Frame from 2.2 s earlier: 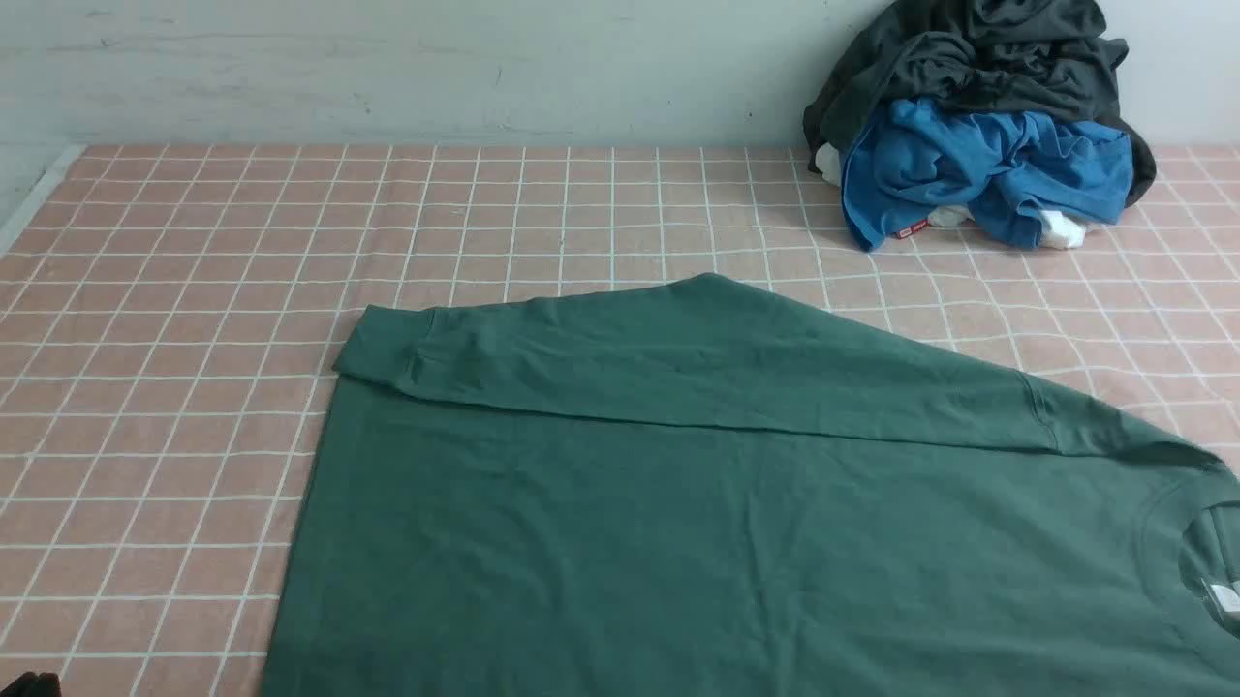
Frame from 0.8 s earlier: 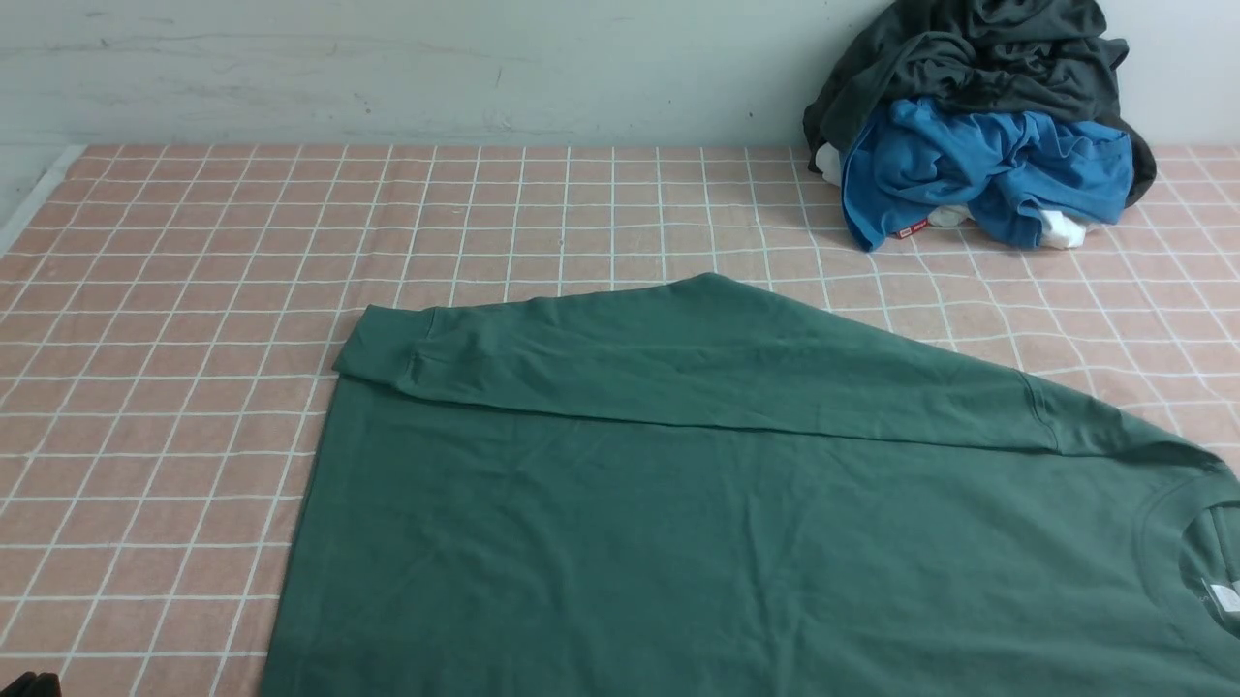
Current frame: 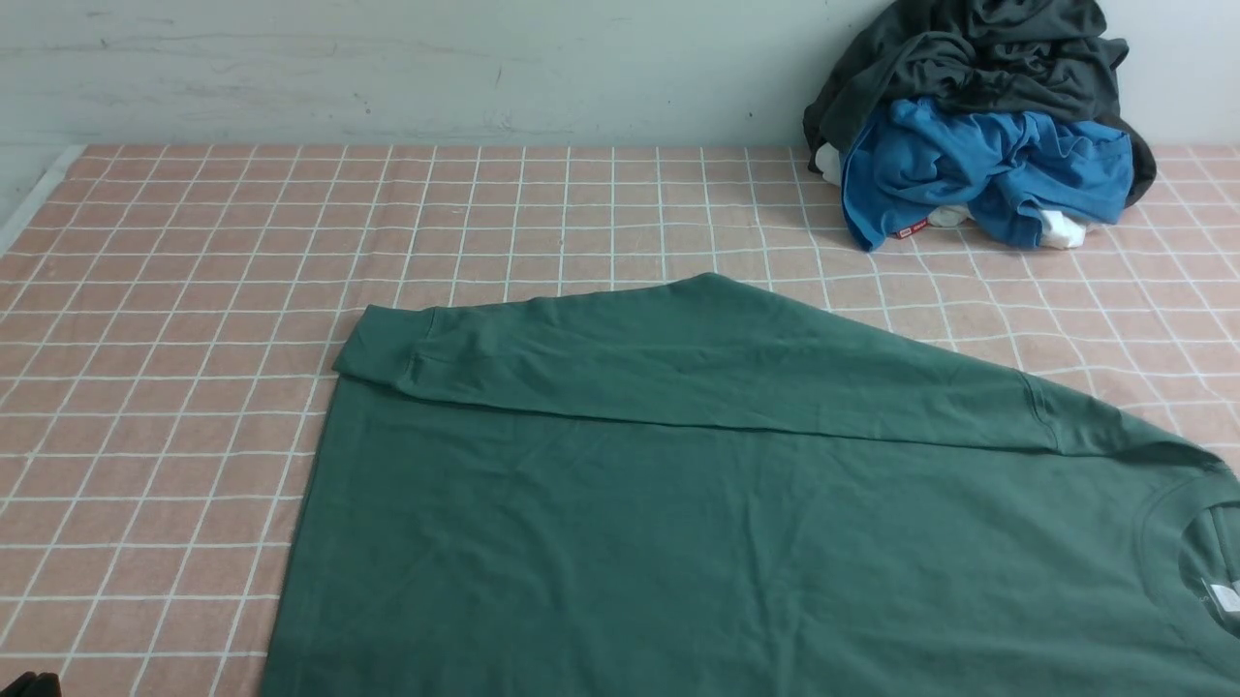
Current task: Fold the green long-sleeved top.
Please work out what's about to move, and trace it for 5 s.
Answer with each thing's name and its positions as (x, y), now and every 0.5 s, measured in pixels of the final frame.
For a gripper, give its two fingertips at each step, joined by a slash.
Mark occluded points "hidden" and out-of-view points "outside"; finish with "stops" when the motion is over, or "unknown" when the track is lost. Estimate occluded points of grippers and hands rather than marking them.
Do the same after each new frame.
robot's left gripper: outside (91, 655)/(91, 655) (100, 643)/(100, 643) (76, 560)/(76, 560) (124, 594)/(125, 594) outside outside outside outside (388, 391)/(392, 394) (411, 387)/(414, 390)
robot's right gripper: outside outside outside outside (1156, 525)/(1156, 525) outside outside outside outside outside outside

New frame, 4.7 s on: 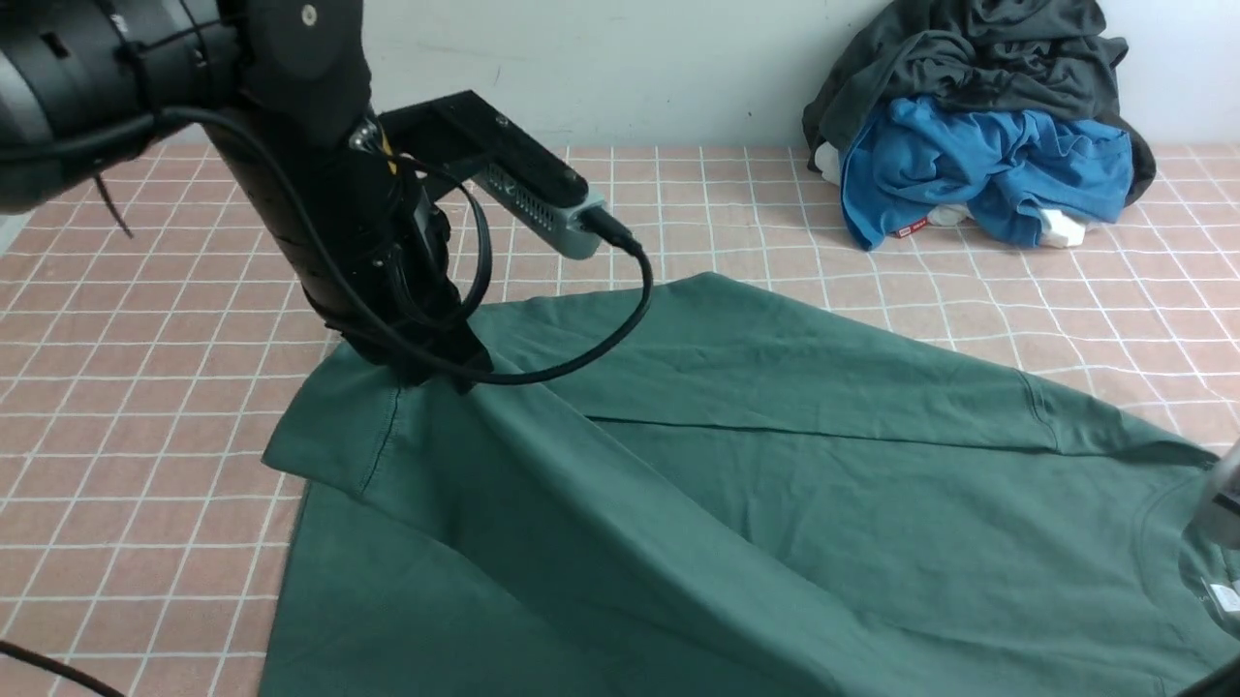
green long-sleeved top: (717, 515) (717, 515) (719, 516) (721, 517) (721, 517) (721, 517) (722, 522) (725, 537) stops
robot's left gripper: (416, 362)/(419, 365) (407, 409)/(411, 414) (357, 378)/(406, 416) (306, 321)/(374, 339) (387, 368)/(446, 384) (406, 373)/(418, 376) (393, 329)/(395, 330) (314, 474)/(317, 475) (310, 610)/(315, 611) (255, 649)/(323, 691) outside
robot's right gripper: outside outside (1208, 680)/(1208, 680) (1196, 591)/(1196, 591) (1206, 583)/(1206, 583) (1203, 587)/(1203, 587) (1223, 576)/(1223, 576) (1235, 569)/(1235, 569) (1205, 583)/(1205, 583) (1235, 681)/outside outside

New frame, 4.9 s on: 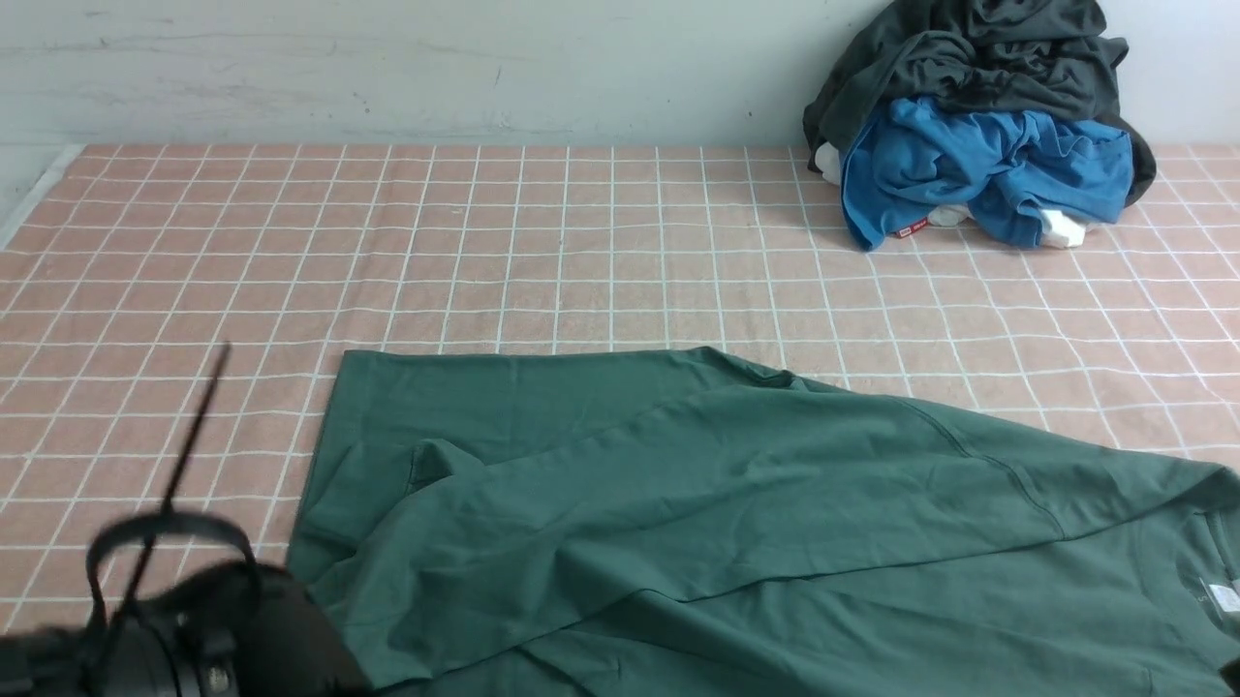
robot's left gripper: outside outside outside outside outside outside outside outside outside outside (323, 584)/(325, 587)
robot's right gripper: outside outside/(1233, 683) outside/(1231, 681) outside/(1231, 681) outside outside outside outside outside outside (1021, 511)/(1022, 505)

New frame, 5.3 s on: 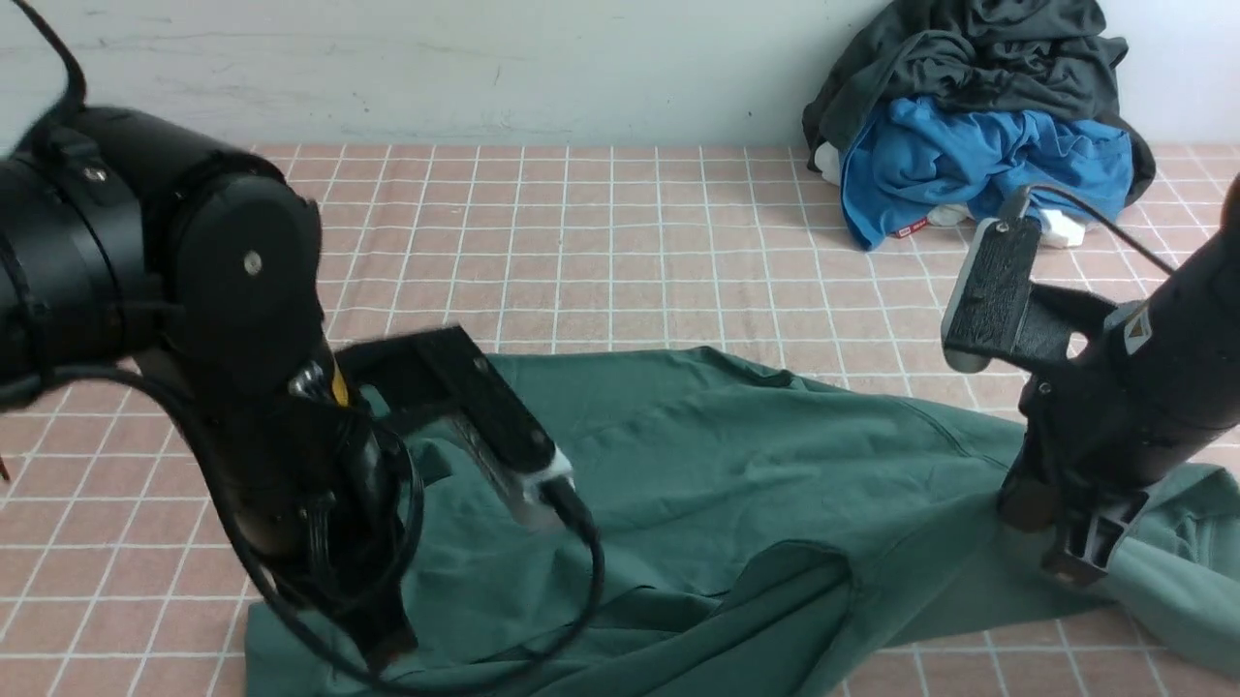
green long-sleeved top: (697, 527) (697, 527) (697, 527) (697, 527) (692, 507) (690, 475) (699, 468) stops
robot's left gripper: (356, 585)/(358, 588) outside outside outside (316, 509)/(318, 512) (317, 307)/(319, 309) (352, 345)/(353, 347) (331, 302)/(364, 325) (329, 297)/(360, 313) (370, 309)/(370, 309) (447, 474)/(447, 474)
robot's right gripper: (1012, 511)/(1014, 506) (992, 507)/(994, 502) (989, 507)/(990, 503) (989, 507)/(990, 502) (993, 427)/(995, 422) (938, 361)/(939, 358) (903, 370)/(906, 365) (904, 327)/(940, 301) (737, 437)/(767, 408) (806, 292)/(849, 273) (1025, 298)/(1081, 282)

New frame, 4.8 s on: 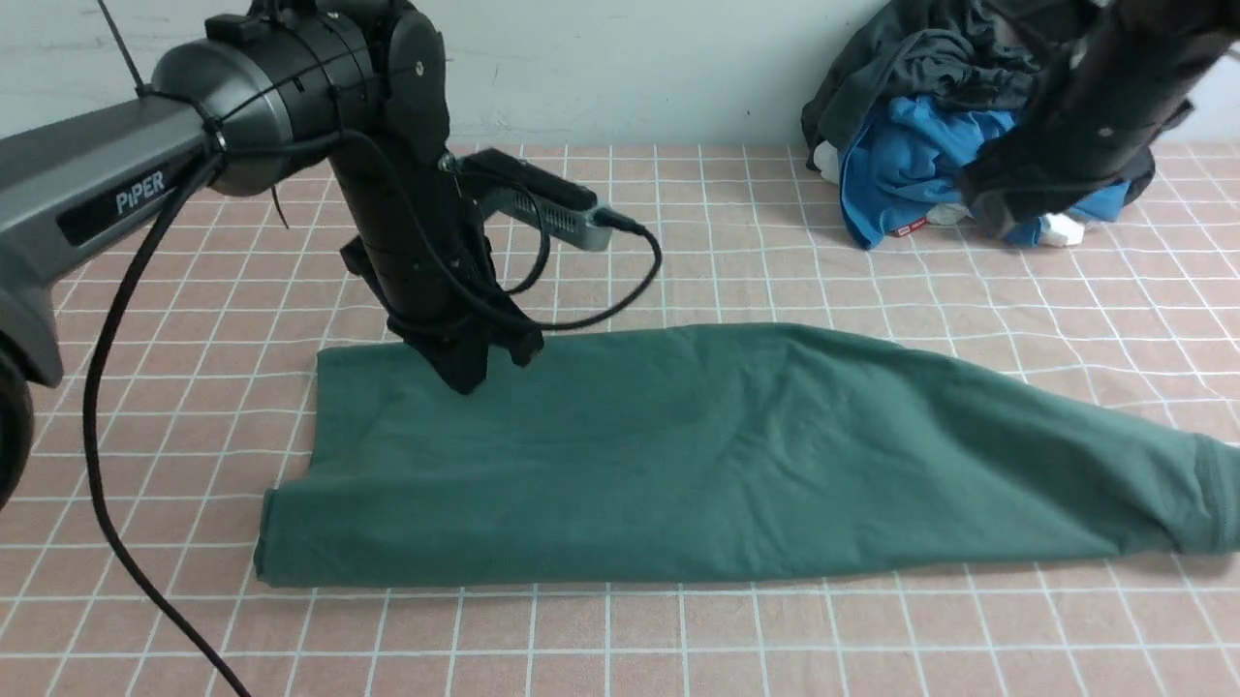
green long-sleeved top: (705, 461) (705, 461) (705, 461) (705, 461) (721, 450) (747, 431) (774, 412) (670, 440) (614, 457) stops
robot's left gripper: (462, 377)/(462, 377) (427, 545)/(427, 545) (427, 536)/(427, 536) (427, 536)/(427, 536) (427, 535)/(427, 535) (425, 522)/(425, 522) (312, 305)/(312, 306) (68, 292)/(68, 292) outside outside outside
robot's right gripper: (985, 230)/(1038, 210) (1048, 532)/(1102, 515) (1205, 467)/outside (1220, 489)/outside (1193, 507)/outside (1208, 502)/(1216, 503) outside (683, 221)/(691, 218) (424, 380)/(436, 376) (412, 305)/(476, 272) (631, 248)/(665, 216)

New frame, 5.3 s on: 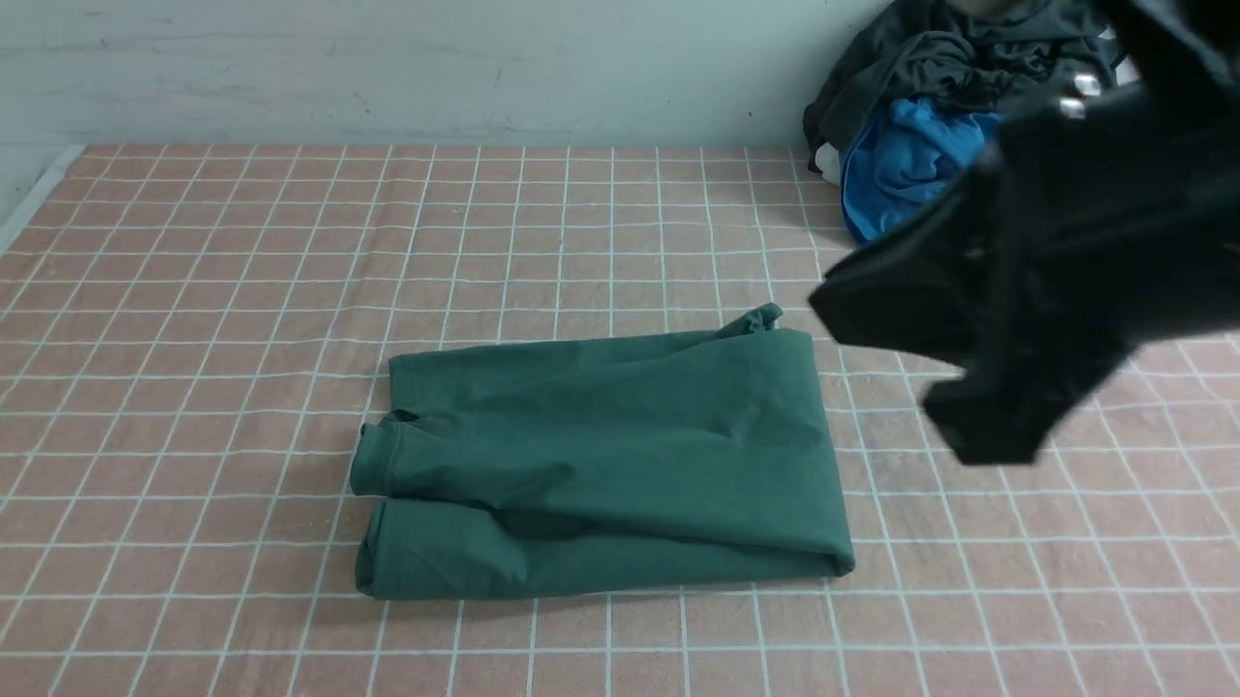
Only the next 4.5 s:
robot's right gripper: (838, 302)/(848, 290) outside outside (1226, 469)/(1226, 469) outside outside stops

